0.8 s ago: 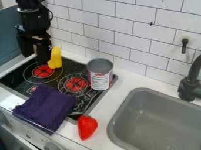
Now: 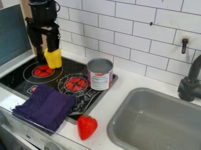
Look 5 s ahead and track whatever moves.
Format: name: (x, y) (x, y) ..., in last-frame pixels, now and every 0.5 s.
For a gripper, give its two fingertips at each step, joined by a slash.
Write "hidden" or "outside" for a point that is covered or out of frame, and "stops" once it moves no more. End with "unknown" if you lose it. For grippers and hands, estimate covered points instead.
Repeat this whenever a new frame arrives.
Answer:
yellow bell pepper: (53, 58) (53, 58) (53, 58) (53, 58) (54, 58) (38, 65) (18, 70) (7, 72) hidden hidden hidden
black robot gripper: (38, 46)/(52, 52) (41, 44)/(55, 49) (44, 42)/(57, 47) (47, 46)/(53, 49) (48, 49)/(52, 50) (32, 55)/(37, 56) (12, 60)/(16, 61) outside outside outside outside

